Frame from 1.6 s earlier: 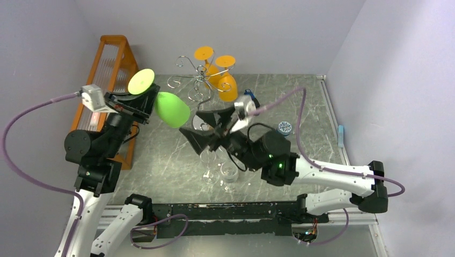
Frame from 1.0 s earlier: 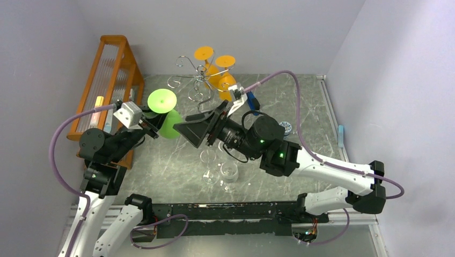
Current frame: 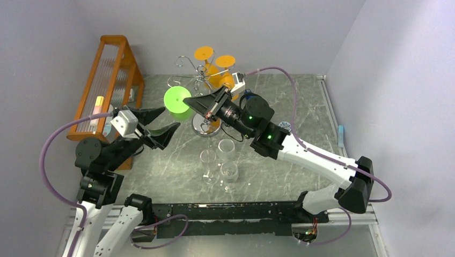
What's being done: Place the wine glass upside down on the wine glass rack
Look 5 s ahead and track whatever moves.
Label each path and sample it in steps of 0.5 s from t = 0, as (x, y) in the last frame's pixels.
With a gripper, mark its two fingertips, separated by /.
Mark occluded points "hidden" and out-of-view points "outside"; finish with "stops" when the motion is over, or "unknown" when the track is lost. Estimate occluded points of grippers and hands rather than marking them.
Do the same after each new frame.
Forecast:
green wine glass: (179, 104) (177, 108) (174, 113) (164, 113) (158, 92) (162, 74) (169, 68) (177, 70) (187, 72) (181, 68) (175, 65)
robot's left gripper: (165, 108)/(179, 122) (162, 114)/(173, 117) (172, 111)/(174, 110) (166, 108)/(166, 108) (155, 82)/(155, 82) (163, 57)/(164, 56) (177, 56)/(178, 56) (180, 57)/(181, 56) (187, 56)/(187, 56) (182, 54)/(182, 54) (174, 50)/(174, 49)
robot's right gripper: (184, 100)/(184, 100) (182, 109)/(182, 109) (182, 113)/(182, 113) (183, 114)/(188, 115) (204, 113)/(209, 112) (218, 114)/(223, 111) stops

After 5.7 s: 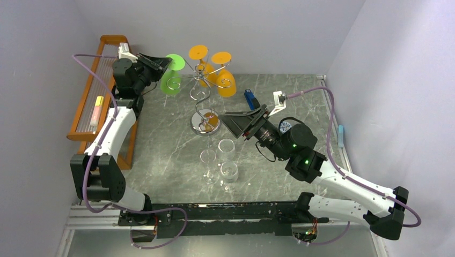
clear champagne flute: (209, 165) (209, 165) (209, 165) (209, 165) (209, 165) (205, 162) (195, 153) (189, 133) (188, 126) (187, 127) (181, 125)
robot's left gripper: (170, 61)/(171, 59) (163, 72)/(170, 64) (139, 81)/(158, 74) (136, 99)/(157, 95) (138, 99)/(158, 96) (140, 100)/(160, 96) (150, 118)/(164, 108) (165, 133)/(172, 120) (172, 135)/(174, 119) (174, 125)/(173, 116) (173, 118)/(172, 117)
robot's right gripper: (220, 115)/(226, 112) (218, 117)/(225, 116) (214, 126)/(226, 122) (192, 159)/(198, 151) (199, 161)/(205, 155) (199, 162)/(199, 162) (190, 152)/(190, 152) (190, 135)/(190, 135) (192, 131)/(192, 131) (190, 136)/(190, 136) (190, 142)/(190, 142)

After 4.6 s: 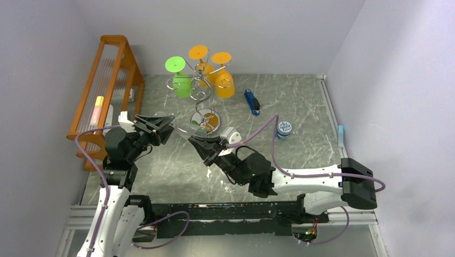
clear champagne flute: (186, 128) (179, 124) (176, 121) (170, 117) (164, 119) (167, 122) (170, 117) (176, 110) (182, 104) (184, 101) (179, 101)
robot's left gripper: (174, 125)/(173, 117) (172, 116)/(171, 115) (170, 110)/(170, 110) (166, 105)/(167, 105) (165, 110)/(166, 110) (170, 116)/(170, 116) (171, 112)/(171, 112) (180, 106)/(180, 106) (185, 96)/(186, 97) (185, 94)/(186, 95) (180, 92)/(181, 93)
robot's right gripper: (190, 137)/(190, 137) (190, 143)/(190, 143) (190, 151)/(199, 139) (197, 134)/(210, 121) (182, 114)/(194, 106) (174, 115)/(183, 111) (181, 105)/(189, 106) (200, 101)/(207, 103) (222, 95)/(229, 96) stops

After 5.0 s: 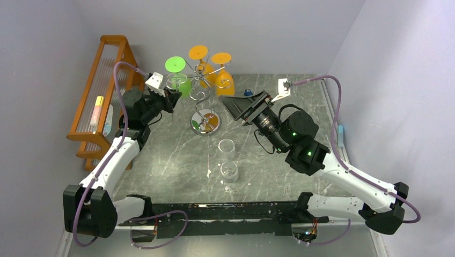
clear wine glass: (227, 153) (227, 153) (227, 153) (227, 153) (227, 153) (227, 153) (227, 153) (227, 153) (215, 147) (198, 137) (190, 134)
robot's left gripper: (180, 92)/(181, 93) (175, 91)/(175, 91) (177, 94)/(177, 94) (178, 95)/(184, 98) (167, 101)/(182, 105) (163, 117)/(178, 118) (161, 123)/(176, 124) (156, 122)/(171, 121) (137, 125)/(153, 114) (154, 140)/(163, 125) (169, 142)/(174, 125)
robot's right gripper: (221, 96)/(228, 97) (221, 96)/(227, 98) (220, 98)/(227, 100) (219, 100)/(226, 102) (220, 106)/(228, 108) (228, 121)/(241, 121) (215, 142)/(225, 138) (215, 152)/(220, 149) (208, 147)/(208, 147) (197, 139)/(198, 139) (192, 134)/(192, 134)

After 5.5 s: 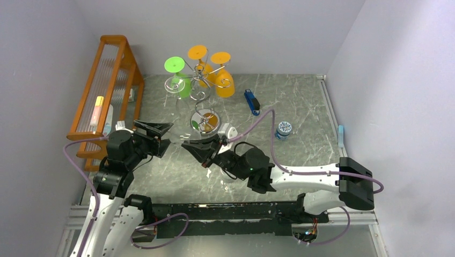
clear wine glass: (182, 131) (181, 129) (182, 125) (178, 125) (175, 126) (170, 123) (163, 117) (163, 121) (171, 122) (171, 128) (171, 130)
robot's left gripper: (171, 139)/(172, 124) (167, 127)/(166, 120) (166, 113)/(165, 110) (164, 109)/(163, 105) (163, 107)/(163, 105) (158, 100)/(158, 99) (149, 91)/(149, 91) (158, 94)/(159, 94) (174, 98)/(175, 99) (178, 107)/(178, 108) (179, 110)/(179, 111)
robot's right gripper: (184, 142)/(184, 142) (188, 142)/(188, 142) (190, 141)/(190, 141) (184, 145)/(184, 145) (177, 149)/(177, 149) (170, 166)/(173, 159) (177, 176)/(184, 159) (181, 146)/(191, 126) (173, 134)/(179, 121) (171, 128)/(174, 121) (168, 125)/(169, 123)

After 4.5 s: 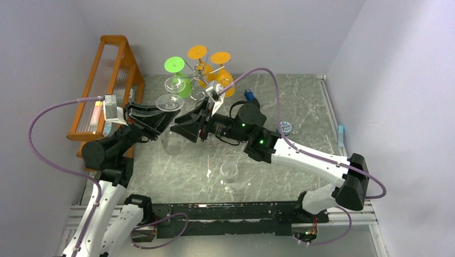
clear wine glass: (171, 128) (171, 130) (176, 129) (189, 125) (201, 119) (202, 113) (203, 109) (200, 107) (195, 113) (199, 112) (201, 111)
robot's left gripper: (178, 106)/(178, 108) (179, 110)/(180, 111) (177, 108)/(179, 114) (160, 100)/(175, 113) (141, 96)/(162, 100) (139, 99)/(160, 100) (139, 99)/(160, 100) (139, 99)/(160, 100) (139, 100)/(161, 101) (140, 101)/(161, 101) (145, 101)/(165, 101)
robot's right gripper: (171, 128)/(174, 121) (168, 125)/(169, 123) (171, 125)/(172, 123) (190, 118)/(191, 117) (199, 113)/(201, 112) (202, 105)/(204, 104) (204, 101)/(205, 101) (196, 102)/(198, 101) (192, 107)/(193, 106) (199, 104)/(200, 103) (200, 106)/(202, 105)

